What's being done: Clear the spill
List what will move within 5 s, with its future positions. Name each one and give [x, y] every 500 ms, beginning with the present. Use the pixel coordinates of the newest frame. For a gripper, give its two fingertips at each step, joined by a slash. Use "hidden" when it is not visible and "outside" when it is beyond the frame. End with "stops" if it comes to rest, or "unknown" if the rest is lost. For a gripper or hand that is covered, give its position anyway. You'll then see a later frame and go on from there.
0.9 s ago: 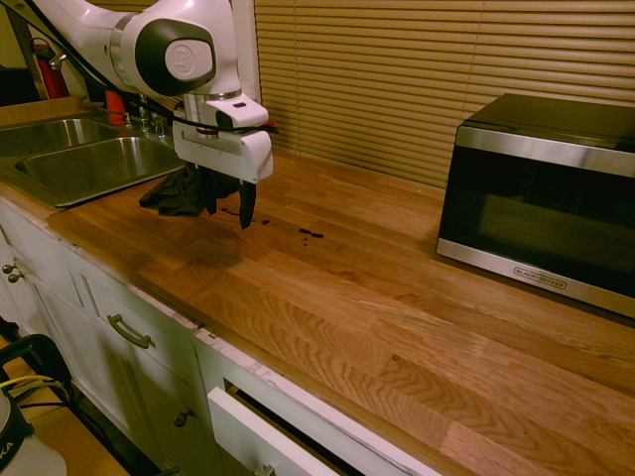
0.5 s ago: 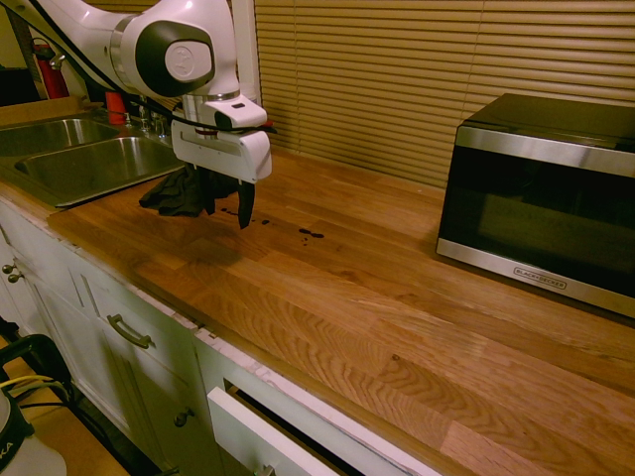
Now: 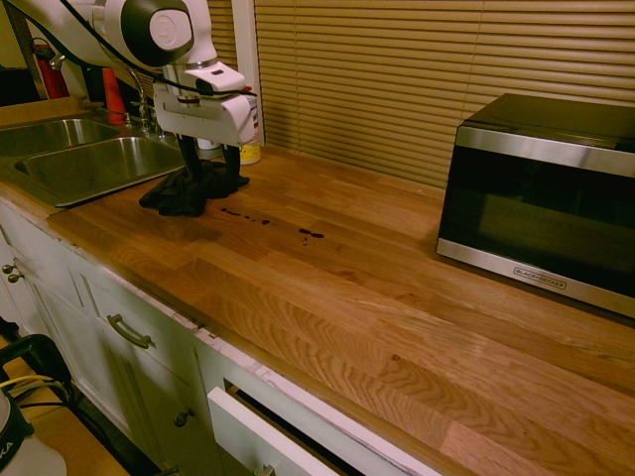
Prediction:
black cloth: [192, 188] [192, 188] [192, 188] [192, 188] [192, 188] [193, 188] [194, 189] [196, 189] [214, 196] [238, 207] [270, 220]
robot gripper: [197, 181]/[232, 191] [175, 164]/[207, 169] [163, 158]/[193, 163] [168, 167]/[198, 171] [173, 176]/[202, 179] [178, 180]/[201, 183] [182, 182]/[198, 184] [187, 182]/[198, 184] [208, 188]/[220, 190] [232, 197]/[244, 200] [265, 209]/[278, 213]

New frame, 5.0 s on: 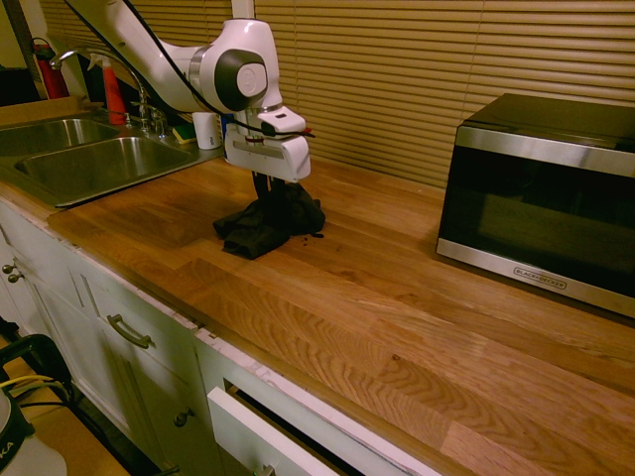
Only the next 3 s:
black cloth: [270, 220] [294, 231] [289, 230] [282, 227] [263, 219] [234, 206] [205, 193]
robot gripper: [265, 209]/[278, 213] [288, 219]/[302, 224] [278, 217]/[292, 222] [266, 215]/[280, 218] [244, 207]/[257, 209] [214, 195]/[227, 197] [184, 182]/[196, 184]

